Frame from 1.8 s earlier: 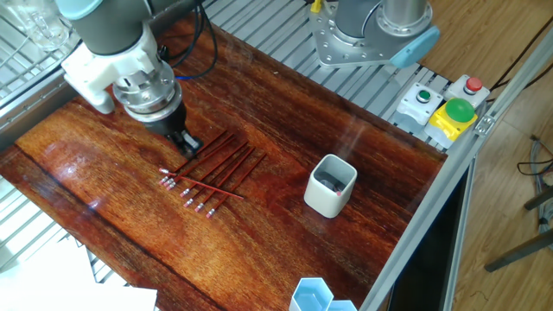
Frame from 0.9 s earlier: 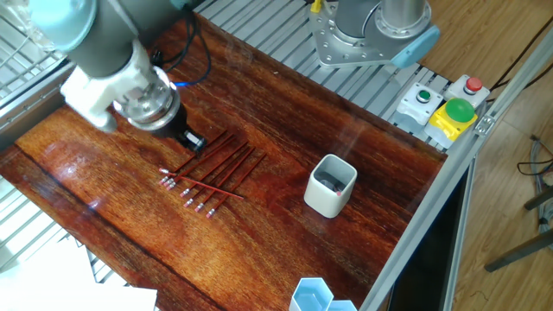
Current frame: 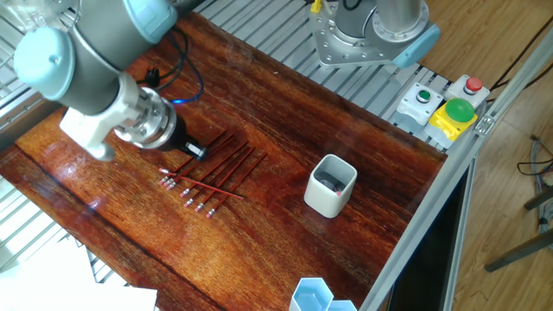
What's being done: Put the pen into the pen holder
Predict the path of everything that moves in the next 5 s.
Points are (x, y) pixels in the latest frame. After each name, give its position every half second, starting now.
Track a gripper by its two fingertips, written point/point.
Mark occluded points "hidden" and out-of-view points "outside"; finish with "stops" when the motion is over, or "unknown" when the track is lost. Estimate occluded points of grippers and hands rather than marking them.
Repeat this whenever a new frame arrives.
gripper: (208, 158)/(196, 149) (206, 161)/(194, 153) (206, 162)/(194, 154) (205, 164)/(193, 156) (200, 162)/(195, 158) (197, 157)/(196, 155) (201, 155)/(194, 150) (201, 163)/(188, 153) (201, 167)/(184, 154) (202, 166)/(180, 152) (203, 166)/(178, 152)

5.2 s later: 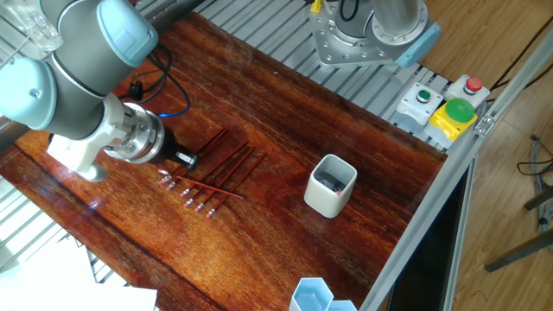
gripper: (203, 166)/(178, 151) (200, 168)/(179, 155) (196, 170)/(180, 159) (196, 169)/(182, 158) (194, 170)/(182, 159) (192, 170)/(183, 162) (191, 170)/(183, 163) (191, 171)/(181, 162) (190, 172)/(182, 164) (189, 170)/(184, 166) (184, 170)/(183, 168)

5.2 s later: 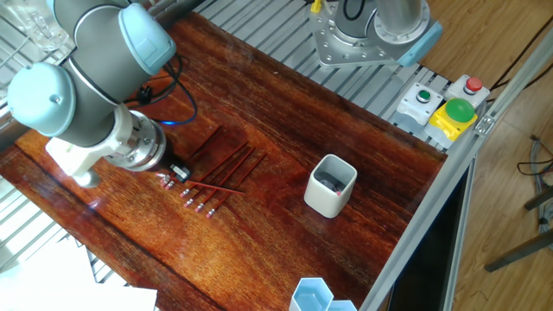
red pencil with eraser: (194, 156) (200, 146) (204, 143) (206, 139) (221, 130) (235, 127) (241, 125) (271, 127) (272, 139) (294, 141) (314, 148)
gripper: (184, 167)/(184, 167) (190, 157)/(190, 157) (194, 153)/(194, 153) (189, 156)/(189, 156) (221, 131)/(220, 131) (219, 142)/(219, 142) (235, 129)/(234, 129) (267, 132)/(267, 132) (271, 139)/(270, 139) (306, 137)/(305, 136) (312, 160)/(312, 160)

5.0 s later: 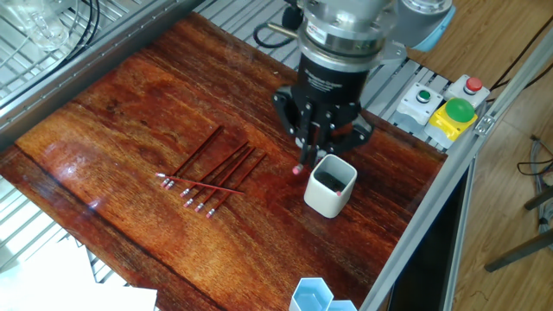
red pencil with eraser: (314, 148) (316, 162) (314, 167) (314, 167) (314, 164) (328, 162) (329, 160) (330, 158) (328, 163) (326, 169) (325, 172)
gripper: (312, 160)/(312, 159) (314, 178)/(314, 177) (313, 186)/(312, 186) (311, 187)/(310, 186) (312, 183)/(312, 183) (330, 176)/(329, 176) (337, 171)/(337, 171) (332, 168)/(332, 168) (328, 174)/(328, 174) (326, 180)/(325, 180) (324, 180)/(323, 180)

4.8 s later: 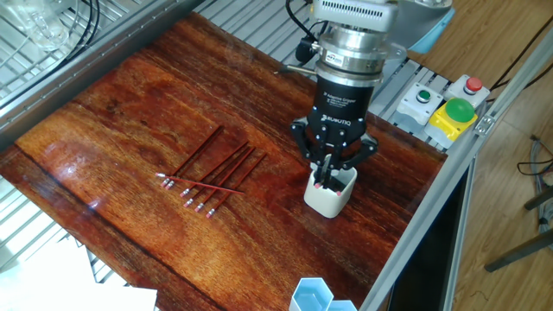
red pencil with eraser: (325, 172) (327, 174) (340, 182) (334, 187) stops
gripper: (324, 181)/(324, 181) (326, 180)/(321, 178) (344, 179)/(317, 171) (340, 165)/(318, 159) (312, 136)/(295, 130) (274, 124)/(258, 118) (255, 120)/(242, 111) (212, 122)/(195, 112) (196, 132)/(182, 124) (193, 138)/(178, 125) (163, 157)/(151, 140)

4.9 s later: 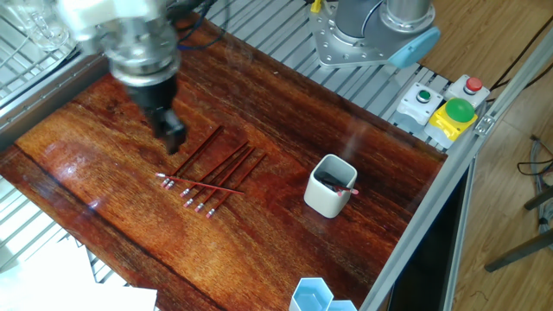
gripper: (172, 153)/(159, 137) (149, 160)/(139, 143) (156, 156)/(148, 141) (162, 162)/(157, 147) (146, 184)/(142, 173) (141, 187)/(136, 176) (147, 191)/(143, 181) (153, 189)/(150, 178) (160, 188)/(154, 167) (167, 183)/(161, 161) (169, 187)/(164, 166)

